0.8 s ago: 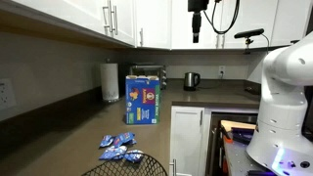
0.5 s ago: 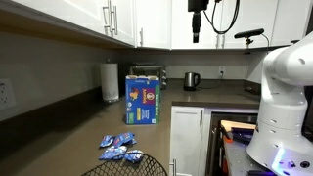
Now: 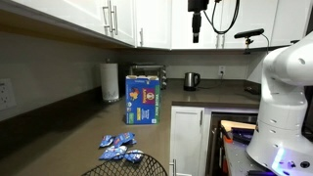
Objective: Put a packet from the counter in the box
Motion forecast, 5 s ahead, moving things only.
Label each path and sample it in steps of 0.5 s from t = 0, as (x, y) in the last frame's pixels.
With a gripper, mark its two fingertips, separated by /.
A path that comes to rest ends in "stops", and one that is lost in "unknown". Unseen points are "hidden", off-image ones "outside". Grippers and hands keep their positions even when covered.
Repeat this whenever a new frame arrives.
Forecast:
blue snack packet: (124, 139) (124, 139) (124, 139) (124, 139) (124, 139) (124, 139) (124, 139) (124, 139) (124, 139) (127, 138) (134, 132)
gripper: (196, 40)/(195, 43) (194, 42)/(194, 45) (176, 51)/(177, 54) (157, 70)/(157, 73) (153, 75)/(152, 79) (139, 92)/(137, 99) (130, 111)/(127, 121) (125, 125)/(121, 136) (125, 133)/(123, 140) (126, 135)/(126, 137) (131, 133)/(131, 134)

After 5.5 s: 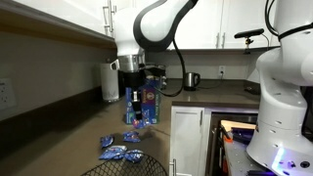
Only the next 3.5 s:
blue snack packet: (142, 122) (144, 91) (146, 70) (148, 66) (149, 64) (146, 67) (144, 68) hidden
gripper: (139, 118)/(139, 119) (142, 87)/(141, 87) (146, 68)/(145, 68) (149, 63)/(148, 63) (149, 62)/(149, 62) (147, 65)/(146, 65) (144, 68)/(143, 69) (143, 73)/(142, 75)

